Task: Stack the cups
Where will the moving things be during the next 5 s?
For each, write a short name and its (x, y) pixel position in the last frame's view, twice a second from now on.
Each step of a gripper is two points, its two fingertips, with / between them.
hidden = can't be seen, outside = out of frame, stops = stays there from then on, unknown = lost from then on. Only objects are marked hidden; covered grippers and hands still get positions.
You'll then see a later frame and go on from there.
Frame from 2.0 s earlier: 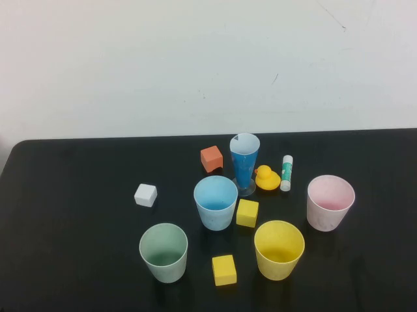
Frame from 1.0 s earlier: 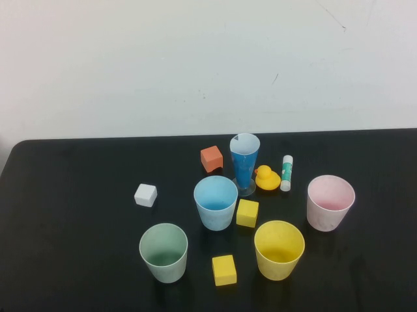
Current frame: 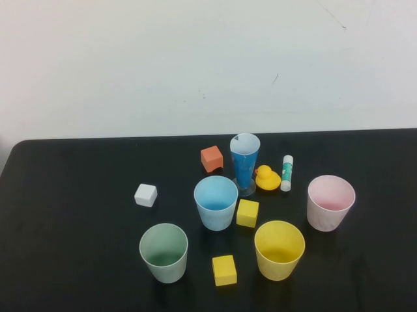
green cup: (164, 253) (164, 253) (164, 253) (164, 253) (161, 253) (177, 225) (198, 190) (213, 194) (213, 198) stops
robot's left gripper: outside outside (67, 227)/(67, 227) (124, 209)/(148, 217) (134, 241)/(155, 250) (156, 220)/(157, 220) (190, 170)/(190, 171) (193, 171)/(204, 176) (172, 56)/(172, 56) (117, 46)/(117, 46) (49, 115)/(49, 115)
robot's right gripper: outside outside outside outside outside outside outside outside outside (361, 178)/(372, 165) (331, 207)/(340, 194)

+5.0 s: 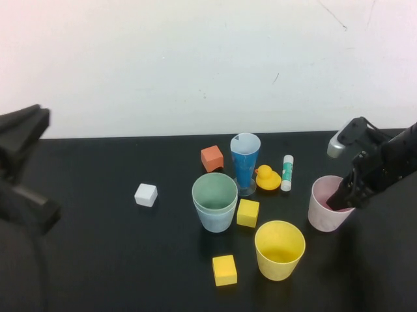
pink cup: (331, 203) (338, 187) (315, 210) (291, 234) (291, 241) (221, 150) (225, 174) (222, 178) (219, 182) (216, 186) (216, 186)
yellow cup: (279, 250) (279, 250) (279, 251) (280, 251) (285, 251) (214, 160) (222, 181) (220, 185) (218, 189) (216, 193) (216, 193)
robot's left gripper: (49, 115)/(49, 115) outside (13, 174)/(14, 175) (13, 174)/(14, 174) (14, 175)/(14, 175) (18, 190)/(18, 190) (20, 196)/(20, 196) outside outside outside outside
robot's right gripper: (331, 207)/(340, 194) (338, 182)/(339, 181) (286, 200)/(286, 198) (286, 229)/(290, 212) (286, 237)/(286, 235) (221, 144)/(222, 142) (225, 167)/(226, 163) (238, 114)/(242, 101) (375, 35)/(375, 34) outside outside

